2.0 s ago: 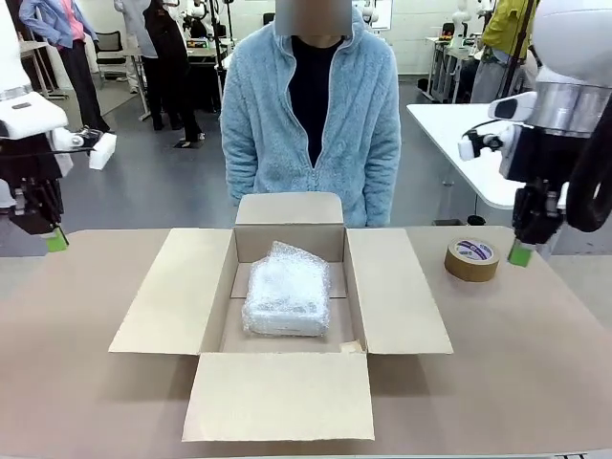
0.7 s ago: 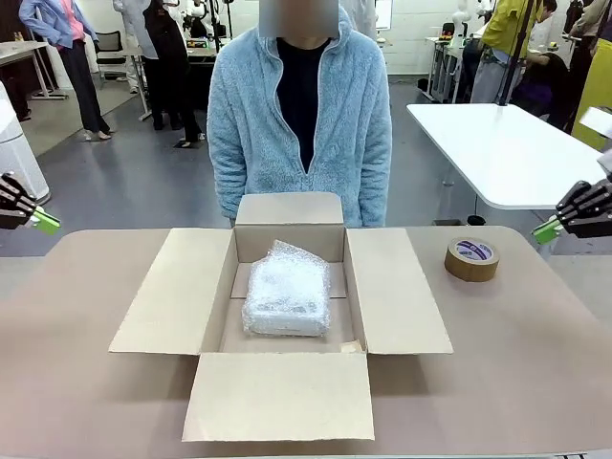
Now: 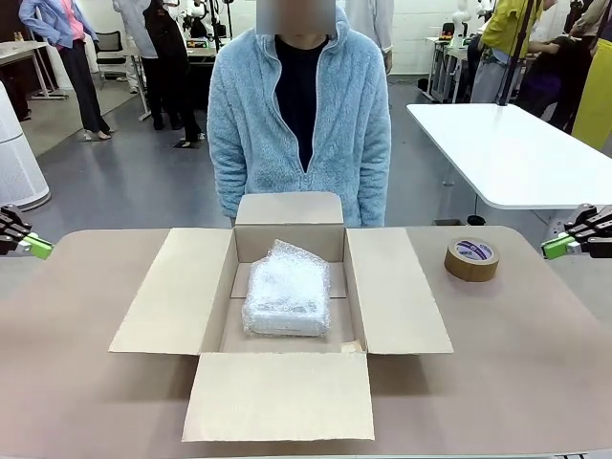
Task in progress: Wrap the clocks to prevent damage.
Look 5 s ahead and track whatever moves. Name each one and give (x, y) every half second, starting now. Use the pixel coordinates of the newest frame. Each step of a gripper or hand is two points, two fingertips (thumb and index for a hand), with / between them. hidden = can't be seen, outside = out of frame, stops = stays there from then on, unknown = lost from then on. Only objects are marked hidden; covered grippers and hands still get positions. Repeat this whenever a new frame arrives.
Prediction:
hand on the left: outside outside (239, 240)/(234, 250) (239, 236)/(234, 248) (237, 230)/(231, 244) (228, 228)/(222, 236) (199, 304)/(182, 336) (212, 296)/(208, 331) (249, 267)/(239, 301) (273, 267)/(245, 302) (275, 271)/(246, 300)
hand on the right: outside outside (338, 197)/(336, 207) (323, 208)/(325, 217) (302, 226)/(313, 237) (301, 228)/(317, 248) (301, 230)/(320, 252) (301, 230)/(320, 252) (301, 230)/(319, 252) (304, 217)/(317, 235) (340, 226)/(348, 239)

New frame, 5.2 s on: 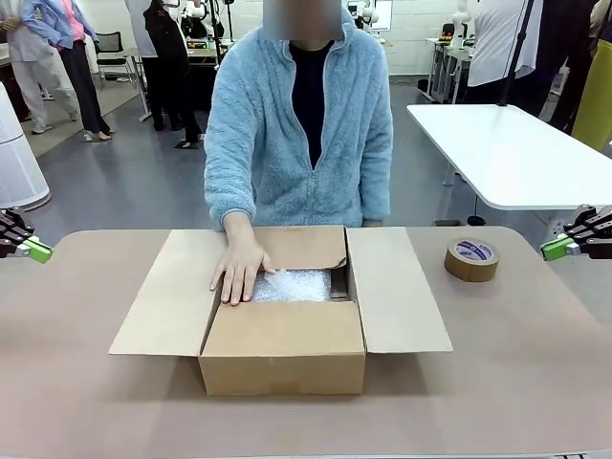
hand on the right: (363, 239)/(369, 249) (354, 238)/(359, 248) (354, 238)/(359, 248) (350, 237)/(355, 247) (354, 238)/(359, 247) (359, 238)/(364, 248) (361, 238)/(366, 248) (361, 238)/(366, 248) outside outside outside
robot's right gripper: (544, 255)/(544, 255) (543, 255)/(544, 255) (507, 271)/(507, 271) (463, 283)/(463, 284) (454, 285)/(454, 286) (453, 287)/(453, 287) (430, 297)/(430, 297) (404, 291)/(404, 292) (396, 272)/(396, 272) (377, 259)/(377, 259) (355, 255)/(355, 256)

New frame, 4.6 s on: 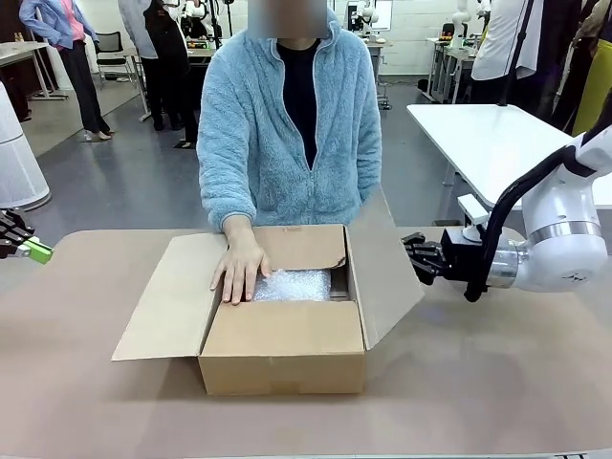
hand on the left: (269, 276)/(249, 299) (270, 277)/(249, 300) (270, 278)/(250, 300) (271, 278)/(251, 300) (271, 220)/(261, 235) (252, 214)/(247, 224) (235, 238)/(231, 246) (236, 240)/(233, 249) outside (245, 236)/(240, 246) (247, 235)/(242, 244)
robot's left gripper: (49, 259)/(49, 259) (49, 259)/(49, 259) (49, 259)/(49, 259) (49, 259)/(49, 259) (49, 259)/(49, 259) (49, 259)/(49, 259) (56, 272)/(56, 272) (82, 298)/(83, 298) (83, 301)/(83, 301) (103, 298)/(103, 298) (138, 299)/(138, 298)
robot's right gripper: (374, 252)/(374, 252) (350, 258)/(350, 258) (337, 267)/(337, 267) (335, 273)/(335, 273) stops

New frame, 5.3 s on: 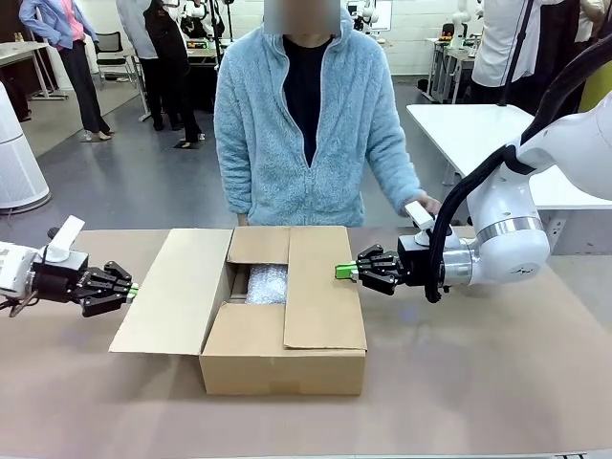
roll of brown packing tape: hidden hidden (403, 217) (360, 205) (317, 191) (317, 187) (301, 185) (285, 213) (284, 227) (286, 243) (285, 241)
hand on the left: (249, 233)/(245, 243) (249, 232)/(245, 241) (251, 230)/(247, 240) (271, 205)/(268, 218) (299, 176)/(297, 188) (311, 170)/(308, 178) (296, 168)/(292, 177) (281, 205)/(278, 216) (281, 235)/(279, 247) (278, 290)/(275, 300) (278, 329)/(274, 339)
hand on the right: (427, 220)/(444, 221) (451, 238)/(466, 242) (414, 214)/(425, 226) (356, 185)/(360, 198) (324, 171)/(323, 180) (320, 167)/(322, 174) (304, 160)/(308, 169) (286, 182)/(296, 196) (276, 198)/(291, 209) (281, 213)/(295, 224) (282, 212)/(295, 224)
robot's left gripper: (150, 299)/(150, 299) (164, 282)/(164, 281) (194, 267)/(194, 267) (222, 269)/(222, 269) (238, 280)/(238, 280) stops

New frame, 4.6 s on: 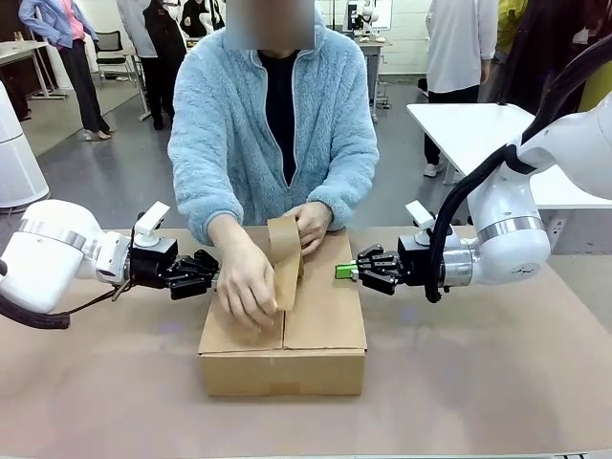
roll of brown packing tape: (286, 247) (285, 240) (284, 234) (285, 235) (284, 235) (285, 228) (287, 208) (290, 201) (291, 213) (291, 222) (291, 226)
hand on the left: (277, 303)/(274, 313) (279, 335)/(274, 345) (280, 367)/(274, 378) (287, 356)/(281, 373) (307, 349)/(287, 372) (313, 350)/(289, 377) (313, 348)/(289, 378) (313, 346)/(289, 379) (314, 347)/(289, 380) (320, 339)/(299, 376) (322, 288)/(313, 320)
hand on the right: (282, 216)/(295, 228) (283, 211)/(295, 223) (283, 207)/(295, 218) (283, 208)/(295, 220) (284, 208)/(295, 222) (289, 197)/(296, 214) (287, 182)/(297, 197) (288, 179)/(299, 193) (290, 197)/(300, 208) (289, 208)/(299, 217) (288, 212)/(299, 219)

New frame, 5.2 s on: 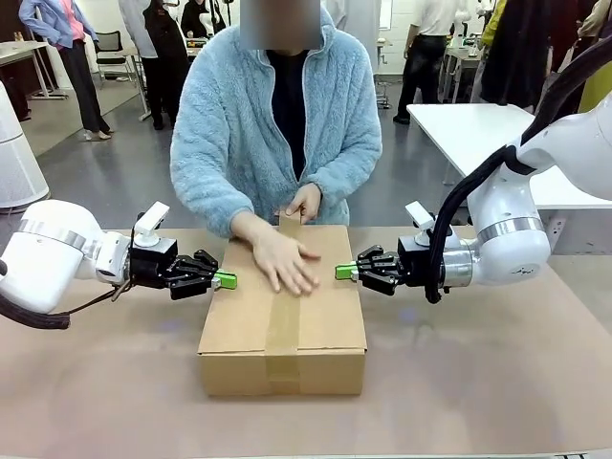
roll of brown packing tape: (291, 228) (293, 229) (379, 224) (429, 236) (451, 254) hidden (455, 257) stops
hand on the left: (320, 257)/(318, 284) (309, 223)/(318, 241) (307, 227)/(316, 238) (300, 226)/(308, 235) (284, 223)/(290, 233) (250, 229)/(245, 238) (238, 233)/(235, 241) (236, 234)/(233, 243) (254, 211)/(247, 216) (225, 225)/(221, 245) (228, 226)/(223, 256)
hand on the right: (288, 212)/(299, 220) (288, 210)/(300, 221) (370, 214)/(385, 217) (417, 219)/(436, 219) (422, 228)/(442, 228) (365, 239)/(370, 249) outside outside (338, 199)/(342, 206) (355, 221)/(360, 251) (347, 224)/(355, 258)
robot's left gripper: (237, 284)/(237, 284) (237, 284)/(237, 284) (237, 284)/(237, 284) (237, 284)/(237, 284) (237, 284)/(237, 284) (237, 283)/(237, 283) (207, 241)/(207, 241) (132, 210)/(132, 210) (107, 205)/(107, 205) stops
robot's right gripper: (336, 273)/(336, 273) (336, 273)/(336, 273) (336, 273)/(336, 273) (336, 273)/(336, 273) (336, 273)/(336, 273) (336, 271)/(336, 272) (341, 250)/(341, 250) (390, 206)/(390, 207) (404, 200)/(404, 200) stops

